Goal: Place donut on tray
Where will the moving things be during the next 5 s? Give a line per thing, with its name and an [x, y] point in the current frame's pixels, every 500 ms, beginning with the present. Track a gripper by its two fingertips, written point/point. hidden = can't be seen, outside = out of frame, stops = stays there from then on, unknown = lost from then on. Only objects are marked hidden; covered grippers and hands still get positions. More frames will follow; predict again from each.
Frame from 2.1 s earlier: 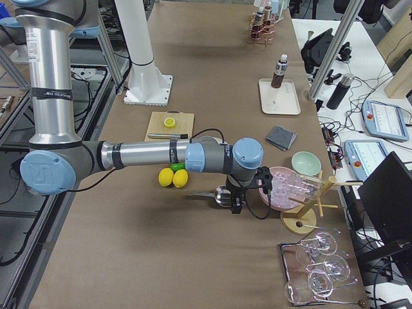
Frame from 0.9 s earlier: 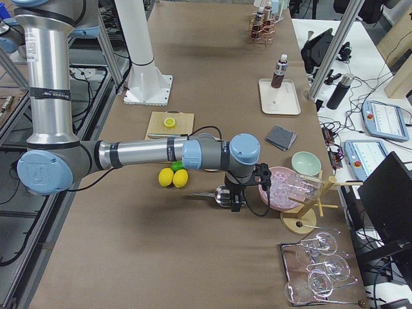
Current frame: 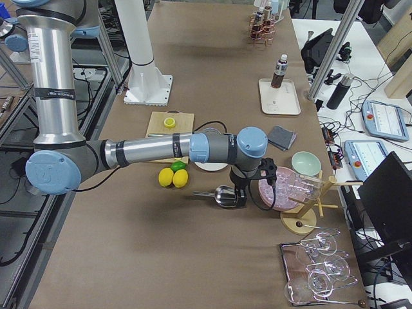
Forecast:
white round plate: [210, 156] [210, 156] [210, 156] [210, 156] [210, 156] [210, 156] [212, 154] [212, 154] [212, 154] [212, 152] [218, 141]
black robot gripper: [241, 207]/[241, 204] [239, 198]/[239, 196] [237, 190]/[238, 188] [234, 183]/[235, 180] [228, 179]/[229, 176] [222, 181]/[222, 178] [217, 185]/[217, 182] [215, 183]/[215, 180] [214, 179]/[214, 176] [213, 173]/[213, 170] [218, 164]/[218, 161]

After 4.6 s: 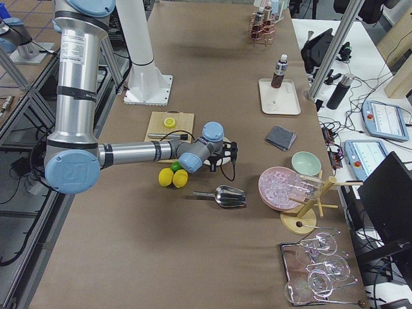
white round plate: [212, 151] [219, 140] [236, 125] [266, 103] [271, 101] [276, 98] [279, 98] stops
black robot gripper: [213, 171]/[213, 169] [219, 163]/[219, 160] [235, 147]/[235, 145] [266, 122]/[266, 119] [272, 115]/[272, 113] [278, 108]/[279, 106] [281, 106]/[282, 104] [282, 107]/[282, 105] [272, 119]/[273, 117] [262, 134]/[263, 131] [249, 165]/[250, 162]

